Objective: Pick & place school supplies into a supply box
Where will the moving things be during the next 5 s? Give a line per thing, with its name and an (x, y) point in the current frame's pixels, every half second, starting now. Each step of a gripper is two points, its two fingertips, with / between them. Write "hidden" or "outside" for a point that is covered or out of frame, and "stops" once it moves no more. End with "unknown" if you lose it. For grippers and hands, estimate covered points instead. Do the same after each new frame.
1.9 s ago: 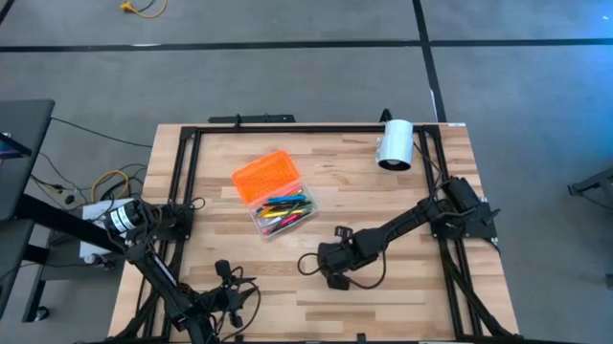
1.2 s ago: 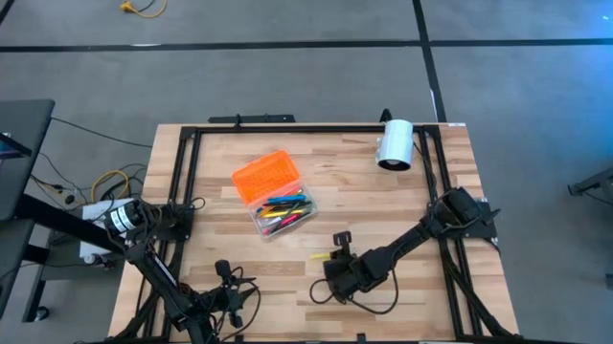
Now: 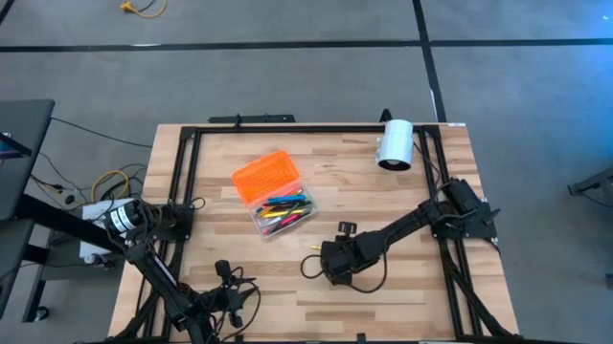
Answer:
yellow highlighter: (329, 251) hidden (330, 255) (331, 254) (336, 247) (339, 243) (340, 245) (341, 248) (342, 249) hidden hidden
robot's right gripper: (338, 257)/(338, 249) (340, 256)/(340, 255) (339, 255)/(339, 255) (338, 256)/(338, 256) (336, 257)/(336, 256) (337, 242)/(338, 236) (333, 242)/(338, 231) (339, 241)/(345, 232) (340, 246)/(344, 240) (340, 245)/(341, 243) (339, 247)/(339, 245)

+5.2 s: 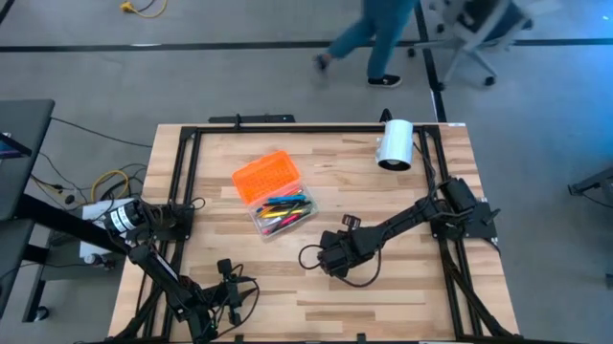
robot's right gripper: (338, 248)/(339, 246) (338, 248)/(338, 246) (338, 248)/(338, 246) (336, 247)/(337, 245) (328, 252)/(328, 250) (314, 243)/(314, 241) (290, 214)/(290, 212) (284, 200)/(284, 197) (283, 203)/(284, 200) (283, 203)/(284, 200) (281, 209)/(283, 197)

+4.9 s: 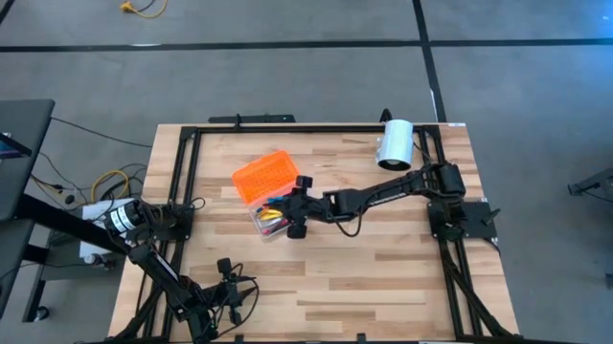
robot's left gripper: (257, 279)/(258, 286) (260, 278)/(262, 285) (285, 276)/(287, 283) (314, 273)/(314, 280) (318, 221)/(318, 230) (268, 150)/(270, 158) (255, 132)/(258, 138) (248, 137)/(251, 142) (249, 140)/(251, 145) (249, 141)/(252, 145) (250, 152)/(252, 157)
robot's right gripper: (282, 208)/(284, 198) (273, 221)/(274, 207) (280, 247)/(280, 233) (316, 256)/(317, 238) (346, 253)/(346, 232) (340, 236)/(343, 218) (311, 231)/(313, 215) (297, 247)/(295, 233) (293, 248)/(292, 234) (295, 243)/(298, 229) (297, 241)/(301, 228)

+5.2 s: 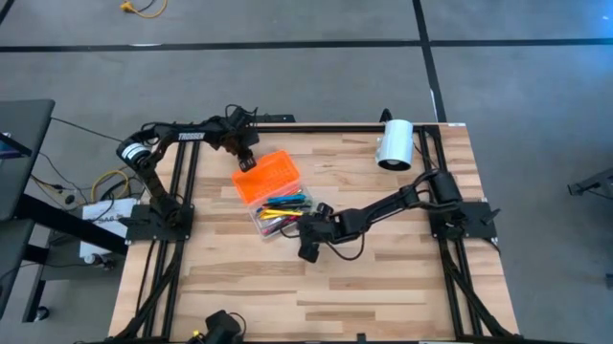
robot's left gripper: (251, 153)/(253, 157) (252, 159)/(254, 164) (250, 168)/(252, 172) (250, 168)/(252, 173) (252, 166)/(254, 170) (250, 169)/(252, 173) (251, 162)/(253, 166) (253, 162)/(255, 166) (254, 163)/(256, 168) (257, 160)/(258, 165) (259, 162)/(261, 167)

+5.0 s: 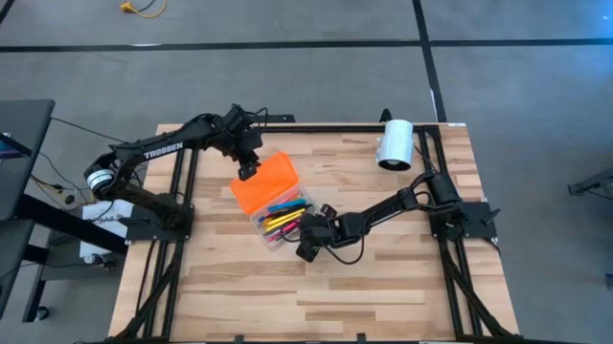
robot's left gripper: (259, 162)/(261, 167) (263, 164)/(264, 169) (265, 168)/(266, 174) (267, 168)/(267, 174) (272, 178)/(272, 184) (275, 191)/(274, 197) (276, 200)/(275, 207) (251, 167)/(253, 173) (233, 156)/(235, 161) (224, 164)/(221, 169) (243, 159)/(241, 164)

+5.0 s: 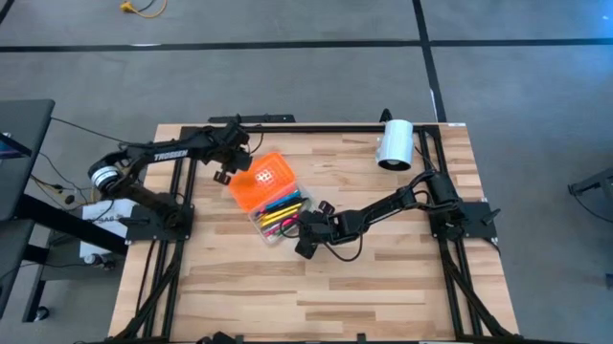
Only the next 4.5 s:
robot's left gripper: (243, 159)/(241, 164) (246, 166)/(243, 172) (252, 166)/(249, 171) (251, 167)/(248, 172) (249, 171)/(246, 176) (247, 172)/(243, 178) (250, 171)/(247, 177) (254, 174)/(251, 180) (264, 176)/(260, 182) (270, 189)/(265, 194)

